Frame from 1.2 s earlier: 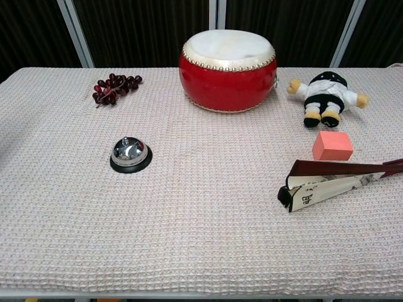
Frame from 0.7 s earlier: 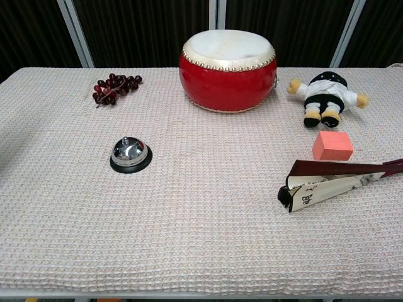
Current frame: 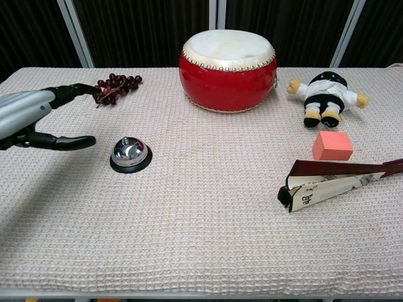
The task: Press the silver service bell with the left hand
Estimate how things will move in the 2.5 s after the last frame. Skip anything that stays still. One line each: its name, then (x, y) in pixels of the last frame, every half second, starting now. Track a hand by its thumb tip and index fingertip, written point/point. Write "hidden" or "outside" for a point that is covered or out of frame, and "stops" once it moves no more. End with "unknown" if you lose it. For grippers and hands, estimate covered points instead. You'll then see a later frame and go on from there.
left hand: (94, 140)/(101, 91) (147, 161)/(149, 116) (162, 169)/(163, 124) (163, 167)/(165, 122) (162, 169)/(165, 125) (161, 172)/(163, 129)

